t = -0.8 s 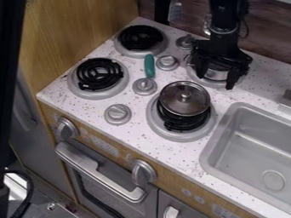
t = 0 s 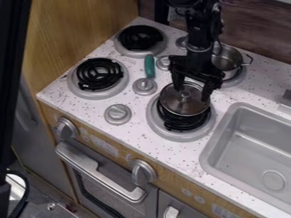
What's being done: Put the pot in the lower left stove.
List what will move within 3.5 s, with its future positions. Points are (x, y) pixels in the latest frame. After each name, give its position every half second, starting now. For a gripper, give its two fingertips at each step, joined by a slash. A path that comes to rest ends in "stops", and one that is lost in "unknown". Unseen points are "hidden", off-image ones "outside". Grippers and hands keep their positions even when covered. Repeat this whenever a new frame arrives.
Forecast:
round steel pot lid: (185, 98) (185, 98) (185, 99) (180, 100) (171, 88) (143, 80) (119, 79) (103, 79)
black robot gripper: (177, 91)/(204, 102) (171, 91)/(196, 101) (178, 95)/(193, 101) (176, 95)/(186, 98) (167, 83)/(176, 86) (138, 76)/(149, 78) (114, 76)/(125, 78) (97, 76)/(109, 77)

